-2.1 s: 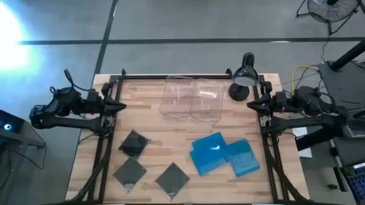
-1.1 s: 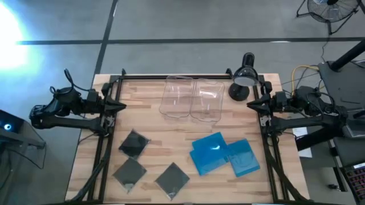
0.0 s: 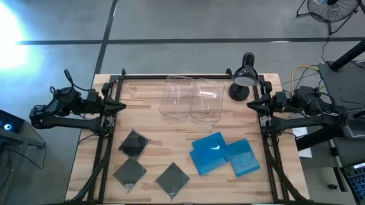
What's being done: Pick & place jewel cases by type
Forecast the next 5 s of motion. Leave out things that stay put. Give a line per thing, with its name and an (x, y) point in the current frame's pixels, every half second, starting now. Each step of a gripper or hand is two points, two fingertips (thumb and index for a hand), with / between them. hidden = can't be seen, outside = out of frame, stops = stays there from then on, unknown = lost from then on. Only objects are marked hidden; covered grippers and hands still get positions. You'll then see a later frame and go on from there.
hand on the right: outside outside outside (42, 79)/(48, 82) (94, 28)/(99, 32) outside outside outside outside outside outside
robot's left gripper: (133, 108)/(133, 108) (133, 108)/(133, 108) (131, 100)/(131, 100) (129, 81)/(129, 81) (151, 102)/(151, 102) (161, 128)/(161, 128) (149, 142)/(150, 144) (153, 144)/(155, 148) (174, 140)/(176, 144) (191, 148)/(193, 152) (194, 148)/(196, 152)
robot's right gripper: (247, 106)/(247, 105) (247, 99)/(247, 98) (240, 80)/(240, 80) (222, 94)/(222, 94) (228, 132)/(232, 130) (227, 143)/(232, 140) (225, 146)/(229, 142) (223, 148)/(228, 145) (223, 146)/(228, 143) (219, 147)/(223, 144) (215, 145)/(219, 143)

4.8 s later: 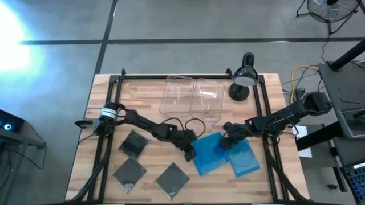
blue jewel case: (209, 149) (209, 145) (210, 105) (202, 103) (201, 112) (201, 108) (200, 111) stops
clear plastic container: (177, 97) (177, 97) (177, 97) (170, 96) (163, 96) stops
clear plastic container: (207, 101) (207, 101) (207, 101) (201, 101) (200, 105) stops
robot's left gripper: (194, 149)/(196, 152) (192, 144)/(194, 148) (171, 131)/(174, 135) (162, 120)/(165, 123) (160, 124)/(164, 126) (159, 123)/(162, 126) (157, 123)/(161, 127) (163, 133)/(165, 137) (178, 150)/(180, 154) (190, 157)/(192, 162) (186, 158)/(189, 162)
robot's right gripper: (218, 146)/(221, 144) (214, 143)/(215, 142) (215, 110)/(215, 109) (207, 105)/(207, 104) (202, 110)/(202, 109) (201, 93)/(204, 85) (208, 97)/(215, 88) (219, 138)/(227, 133) (220, 146)/(226, 140) (215, 152)/(220, 146) (215, 157)/(218, 151)

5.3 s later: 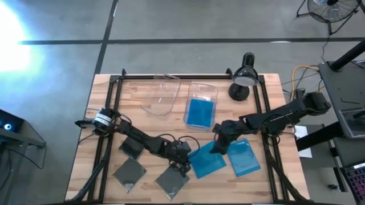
blue jewel case: (200, 113) (200, 113) (200, 113) (199, 114) (194, 117) (191, 117) stops
blue jewel case: (206, 160) (206, 165) (207, 131) (206, 107) (197, 111) (193, 109) (192, 114) stops
blue jewel case: (242, 157) (242, 157) (242, 157) (242, 157) (242, 157) (242, 157) (242, 157) (242, 157) (236, 157) (213, 158) (210, 159)
clear plastic container: (201, 106) (201, 106) (201, 106) (200, 107) (196, 110) (193, 110) stops
robot's left gripper: (186, 157)/(189, 161) (186, 156)/(188, 160) (167, 149)/(170, 154) (160, 146)/(164, 150) (161, 143)/(165, 146) (159, 141)/(163, 144) (164, 142)/(167, 145) (167, 145)/(170, 149) (167, 146)/(170, 150) (173, 148)/(176, 152) (179, 143)/(182, 147)
robot's right gripper: (209, 153)/(212, 148) (212, 160)/(213, 157) (211, 124)/(211, 123) (206, 107)/(206, 106) (194, 107)/(193, 103) (190, 100)/(191, 90) (214, 125)/(217, 115) (233, 149)/(240, 143) (230, 158)/(237, 152) (204, 152)/(210, 148) (214, 147)/(220, 144)

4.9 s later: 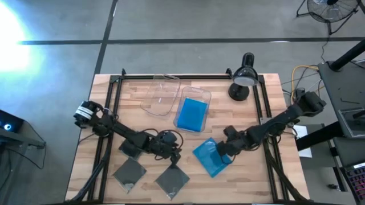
blue jewel case: (212, 157) (203, 164) (202, 165) (201, 164) (201, 158) (202, 159) (203, 147) (197, 107) (194, 110) (192, 113) (192, 113)
robot's left gripper: (179, 145)/(182, 149) (180, 143)/(183, 147) (187, 147)/(189, 152) (187, 151)/(188, 156) (185, 154)/(186, 158) (186, 153)/(187, 158) (170, 150)/(171, 154) (166, 139)/(169, 143) (166, 142)/(169, 146) (164, 142)/(167, 145) (158, 139)/(161, 142)
robot's right gripper: (218, 146)/(225, 143) (203, 154)/(207, 150) (222, 162)/(229, 163) (210, 169)/(217, 171) (205, 150)/(210, 150) (204, 157)/(208, 157) (210, 152)/(210, 151) (203, 107)/(203, 106) (198, 113)/(198, 112) (192, 105)/(193, 99) (189, 96)/(194, 87)

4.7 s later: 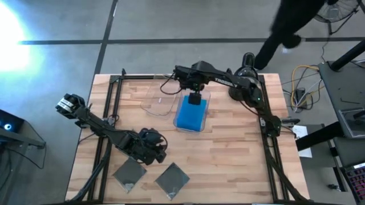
black jewel case: (172, 181) (172, 181) (172, 181) (172, 181) (174, 177) (176, 172) (175, 171) (172, 168) (172, 165) (174, 162) (176, 159)
hand on the right: outside outside outside (70, 1)/(72, 3) (49, 21)/(51, 26) (22, 47)/(24, 56) outside outside outside outside outside
robot's left gripper: (163, 141)/(167, 145) (152, 146)/(155, 150) (154, 172)/(155, 177) (158, 195)/(158, 201) (163, 193)/(164, 199) (165, 177)/(167, 182) (160, 176)/(162, 181) (161, 175)/(163, 180) (161, 174)/(163, 179) (162, 172)/(164, 177) (165, 168)/(167, 173)
robot's right gripper: (195, 96)/(197, 87) (192, 115)/(195, 107) (207, 149)/(208, 141) (193, 161)/(196, 155) (186, 171)/(189, 165) (185, 172)/(188, 167) (184, 174)/(186, 168) (180, 171)/(181, 165) (175, 165)/(179, 161) (174, 163)/(177, 159) (179, 161)/(180, 161)

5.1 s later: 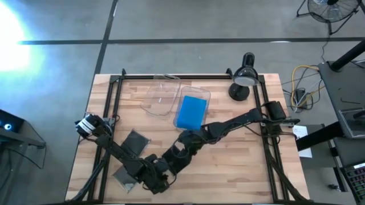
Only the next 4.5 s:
black jewel case: (176, 159) (168, 122) (162, 94) (166, 99) (171, 100) (168, 103) stops
black jewel case: (134, 145) (134, 145) (134, 145) (134, 145) (134, 145) (135, 145) (137, 144) (140, 143) (144, 144) (149, 145)
robot's left gripper: (165, 169)/(167, 174) (150, 164)/(154, 168) (155, 157)/(159, 160) (155, 154)/(159, 157) (155, 154)/(159, 157) (155, 155)/(159, 158) (131, 147)/(136, 149) (139, 147)/(144, 149) (159, 149)/(163, 150) (138, 138)/(143, 140)
robot's right gripper: (180, 160)/(180, 160) (172, 115)/(172, 115) (168, 94)/(168, 94) (172, 100)/(172, 100) (172, 100)/(173, 98) (170, 98)/(173, 94) (179, 135)/(179, 131) (189, 140)/(190, 136) (206, 137)/(208, 134) (192, 147)/(194, 145)

